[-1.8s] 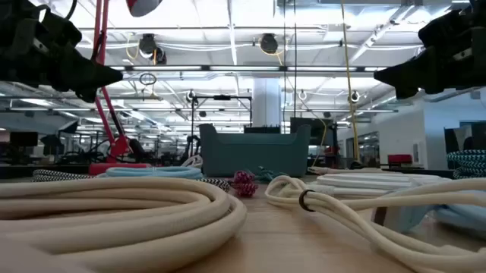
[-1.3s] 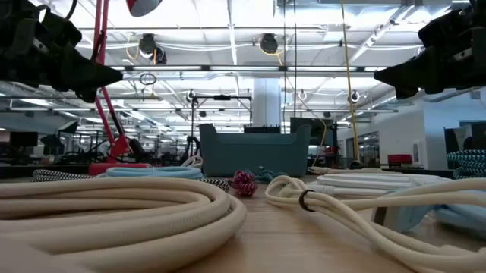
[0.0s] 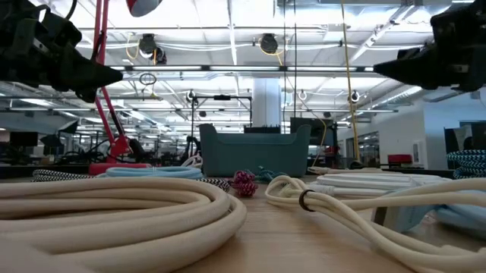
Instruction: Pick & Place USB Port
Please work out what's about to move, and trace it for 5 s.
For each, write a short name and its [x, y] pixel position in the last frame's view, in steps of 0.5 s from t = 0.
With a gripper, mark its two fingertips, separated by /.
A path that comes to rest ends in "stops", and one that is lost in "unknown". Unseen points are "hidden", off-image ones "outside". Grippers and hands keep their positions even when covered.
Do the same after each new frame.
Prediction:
robot's left gripper: [122, 76]/[121, 74] [122, 76]/[121, 74] [122, 76]/[121, 75] [130, 62]/[130, 61] [106, 16]/[104, 13] outside outside outside outside [176, 46]/[175, 44] [168, 115]/[168, 115]
robot's right gripper: [378, 85]/[378, 85] [374, 47]/[374, 47] [371, 56]/[371, 56] [374, 63]/[374, 63] [378, 66]/[378, 66] [378, 65]/[378, 65] [378, 65]/[378, 65] [378, 65]/[378, 65] [378, 66]/[378, 66] [378, 66]/[378, 66] [377, 70]/[377, 70]

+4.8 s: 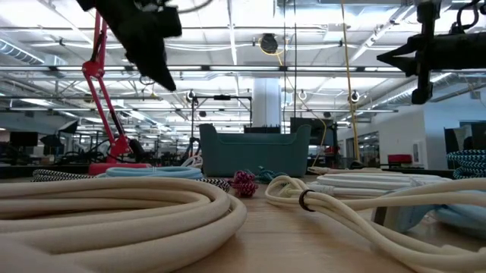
white bundled cable: [176, 168] [176, 168] [176, 168] [176, 168] [176, 168] [176, 167] [175, 156] [168, 108] [146, 66] [82, 49] hidden
robot's left gripper: [177, 93]/[177, 92] [181, 116]/[179, 115] [173, 149]/[170, 150] [162, 170]/[159, 170] [163, 175]/[160, 176] [163, 176]/[163, 176] [158, 159]/[158, 159] [167, 103]/[167, 103] [145, 54]/[145, 54] [79, 38]/[79, 38] outside
robot's right gripper: [377, 69]/[377, 69] [376, 73]/[376, 73] [376, 73]/[376, 73] [376, 73]/[376, 73] [376, 73]/[376, 73] [374, 72]/[374, 72] [374, 72]/[374, 72] [374, 72]/[374, 72] [373, 77]/[373, 77] stops

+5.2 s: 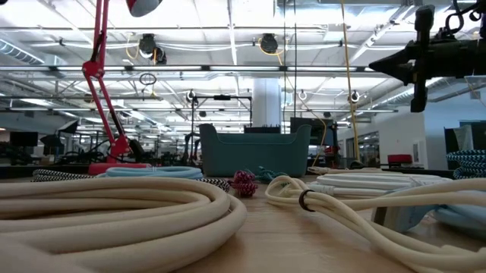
robot's left gripper: outside outside outside outside outside [121, 3]/outside outside [190, 23]/[190, 15] [192, 33]/[192, 25] [188, 34]/[188, 26] [187, 33]/[187, 24]
robot's right gripper: [370, 78]/[370, 78] [369, 75]/[369, 75] [369, 73]/[369, 73] [369, 73]/[369, 73] [369, 73]/[369, 73] [369, 74]/[369, 74] [369, 73]/[369, 73] [373, 43]/[373, 44] outside [337, 67]/[334, 72] [359, 131]/[351, 130]

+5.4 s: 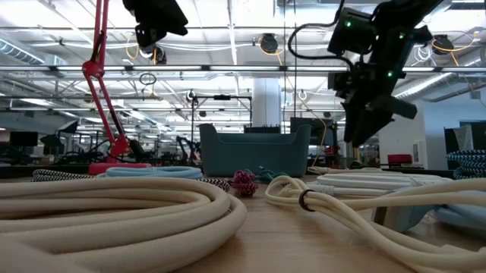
beige coiled cable: [354, 174] [354, 174] [354, 174] [355, 167] [356, 160] [339, 122] [296, 73] [269, 89] [268, 111] [267, 121] [264, 133]
robot's left gripper: [187, 31]/[187, 23] [186, 29]/[186, 21] [182, 25]/[182, 16] [182, 25]/[182, 15] [182, 25]/[182, 16] [182, 28]/[181, 19] [185, 29]/[185, 21] [178, 20]/[178, 11] [176, 17]/[175, 7] [174, 18]/[174, 8] [169, 20]/[169, 10]
robot's right gripper: [353, 149]/[347, 145] [344, 167]/[338, 163] [339, 179]/[334, 174] [347, 194]/[341, 189] [342, 191]/[341, 190] [338, 142]/[337, 142] [282, 69]/[282, 68] [266, 100]/[266, 99] [268, 118]/[268, 117] [268, 127]/[268, 126] [266, 144]/[267, 143]

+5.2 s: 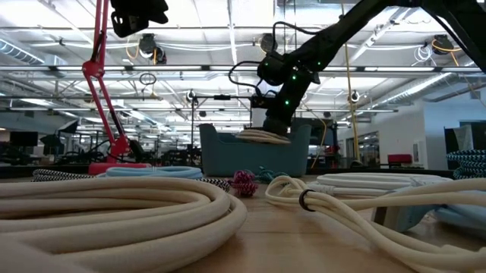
teal plastic bin: [255, 152] [255, 152] [266, 152] stops
robot's left gripper: [166, 20]/[166, 10] [163, 19]/[163, 9] [163, 19]/[163, 9] [163, 20]/[163, 9] [164, 20]/[164, 10] [167, 22]/[167, 12] [179, 26]/[180, 17] [201, 9]/outside [206, 2]/outside [210, 5]/outside [205, 10]/[205, 1]
robot's right gripper: [266, 146]/[267, 145] [270, 145]/[271, 144] [281, 161]/[282, 160] [282, 163]/[283, 162] [275, 161]/[276, 157] [255, 83]/[259, 82] [260, 28]/[263, 35] outside outside [320, 5]/[323, 15] [316, 13]/[317, 24]

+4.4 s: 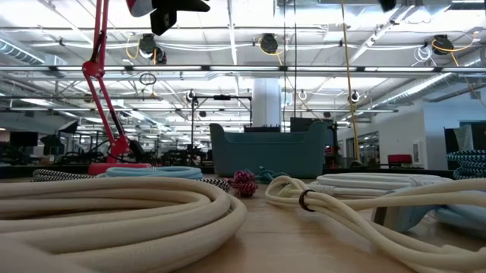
robot's left gripper: [209, 5]/outside [209, 3]/outside [184, 66]/[184, 60] [213, 83]/[216, 77] [238, 58]/[242, 50] [237, 53]/[241, 44] [234, 50]/[239, 40] [191, 80]/[193, 72] [167, 91]/[167, 86] outside outside
robot's right gripper: outside/[327, 0] [318, 10]/[318, 22] [314, 14]/[316, 25] outside/[319, 7] [341, 54]/[340, 63] [350, 74]/[348, 81] [332, 102]/[333, 109] [299, 125]/[305, 128] [279, 160]/[288, 162] [271, 170]/[280, 172] [268, 179]/[277, 180]

